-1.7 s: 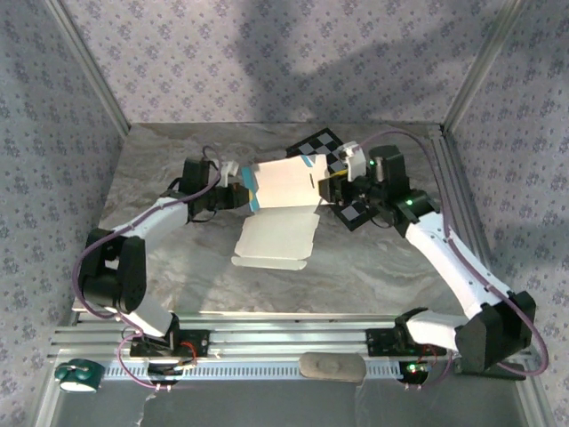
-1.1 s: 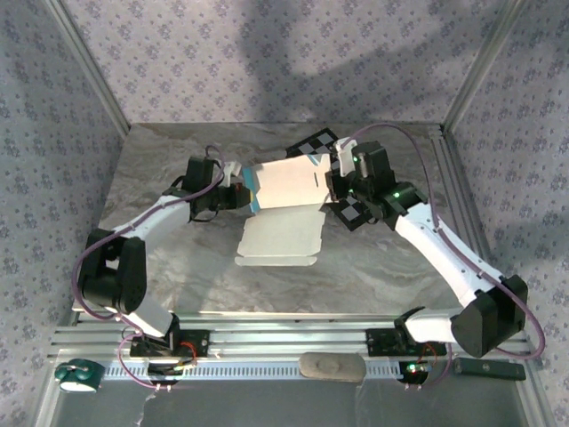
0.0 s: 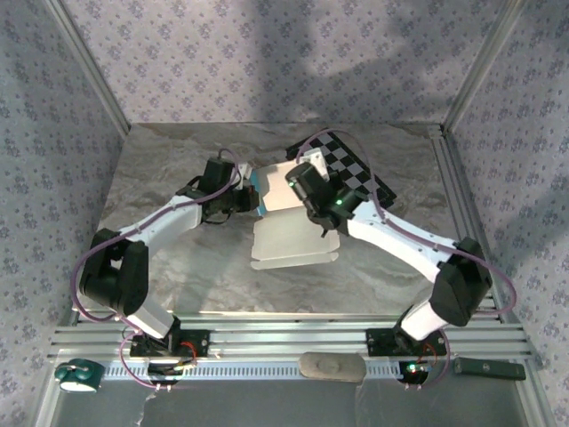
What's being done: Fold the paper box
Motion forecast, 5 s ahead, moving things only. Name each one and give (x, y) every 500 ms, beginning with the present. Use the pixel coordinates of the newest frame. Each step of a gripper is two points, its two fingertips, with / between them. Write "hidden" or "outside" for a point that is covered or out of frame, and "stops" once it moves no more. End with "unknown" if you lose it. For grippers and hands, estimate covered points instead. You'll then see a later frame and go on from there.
blue and white paper box: (294, 213) (295, 211) (295, 210) (296, 208) (290, 208) (284, 208) (280, 210) (278, 214) stops
robot's left gripper: (258, 201)/(258, 201) (258, 197)/(258, 197) (259, 197)/(259, 197) (260, 195)/(260, 195) (255, 194)/(255, 194) (244, 193)/(244, 193) (247, 196)/(248, 196) stops
robot's right gripper: (324, 177)/(325, 177) (328, 172)/(329, 172) (326, 168)/(326, 168) (331, 167)/(332, 167) (310, 171)/(331, 171) (319, 175)/(356, 171) (336, 168)/(348, 171) (319, 181)/(324, 181) (313, 183)/(319, 183) (309, 187)/(317, 187) (308, 187)/(318, 186)

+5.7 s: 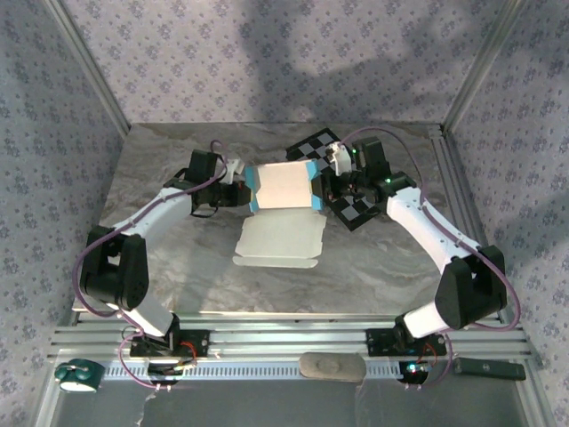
blue and white paper box: (281, 214) (283, 213) (285, 212) (287, 211) (289, 211) (288, 213) (284, 220) (278, 234) (276, 235) (271, 238) (267, 241)
robot's left gripper: (251, 197)/(252, 197) (253, 198)/(253, 198) (253, 197)/(253, 197) (254, 197)/(255, 197) (255, 197)/(255, 197) (254, 197)/(254, 197) (249, 208)/(249, 208) (242, 217)/(243, 217) (242, 216)/(242, 216) (235, 223)/(235, 223) (232, 219)/(232, 219)
robot's right gripper: (310, 186)/(317, 185) (313, 186)/(318, 184) (317, 184)/(319, 183) (318, 181)/(321, 181) (319, 181)/(323, 180) (314, 182)/(322, 180) (309, 192)/(317, 190) (300, 207)/(312, 204) (303, 221)/(317, 217) (307, 224)/(324, 219) (328, 216)/(345, 214)

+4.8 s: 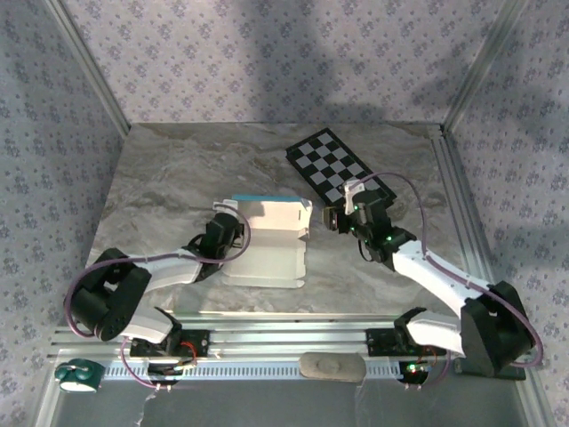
robot's right gripper: (326, 211)/(343, 208) (319, 225)/(335, 222) (309, 221)/(324, 216) (304, 226)/(318, 220) (295, 231)/(306, 221) (293, 234)/(304, 223) (300, 227)/(311, 214) (321, 204)/(330, 197) (306, 217)/(311, 212) (299, 221)/(302, 216) (293, 219)/(298, 213)

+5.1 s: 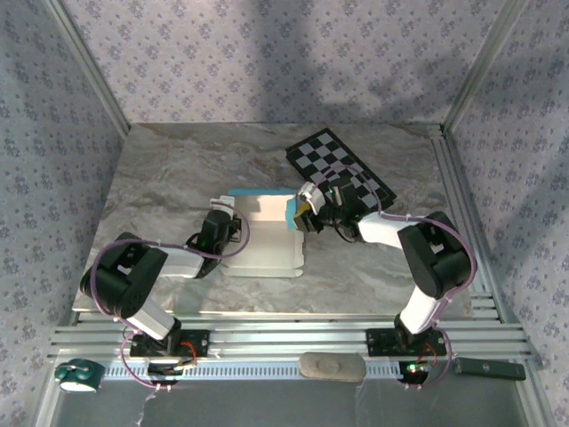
robot's right gripper: (292, 219)/(297, 213) (290, 214)/(295, 210) (290, 213)/(297, 208) (291, 209)/(296, 206) (289, 207)/(297, 203) (290, 204)/(297, 201) (293, 199)/(294, 199) (291, 198)/(292, 198) stops

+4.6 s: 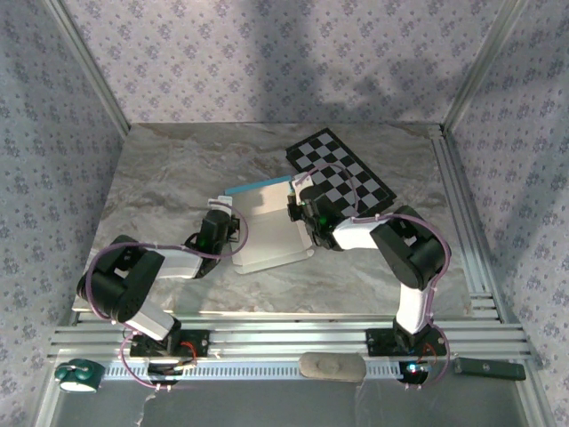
robot's right gripper: (292, 195)/(294, 194) (291, 195)/(294, 194) (291, 195)/(292, 194) (292, 193)/(295, 192) (291, 191)/(295, 190) (291, 188)/(292, 188) (286, 191)/(296, 187) (288, 213)/(297, 209) (289, 207)/(295, 204) (290, 204)/(291, 204) (290, 203)/(290, 203)

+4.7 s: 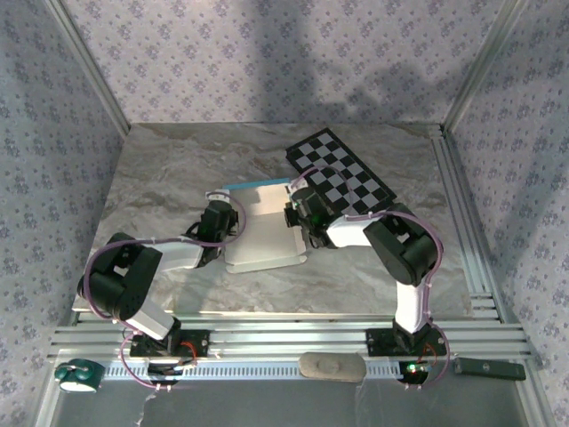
blue and white paper box: (262, 225) (262, 226) (260, 222) (255, 215) (251, 210) (254, 204) (256, 200) (256, 200) (256, 200) (256, 200) (251, 198)
robot's left gripper: (227, 213)/(227, 213) (227, 212)/(228, 212) (223, 213)/(234, 213) (219, 203)/(237, 202) (193, 186)/(214, 182) (186, 188)/(208, 183) (191, 193)/(213, 189) (196, 191)/(217, 187) (207, 208)/(227, 206) (216, 231)/(233, 231) (216, 231)/(233, 231)
robot's right gripper: (290, 204)/(291, 203) (291, 204)/(292, 204) (291, 203)/(291, 203) (290, 199)/(291, 199) (287, 209)/(288, 210) (279, 226)/(279, 227) (271, 222)/(275, 237) (270, 199)/(280, 221) (288, 186)/(303, 185) (289, 191)/(301, 189) (289, 195)/(296, 195)

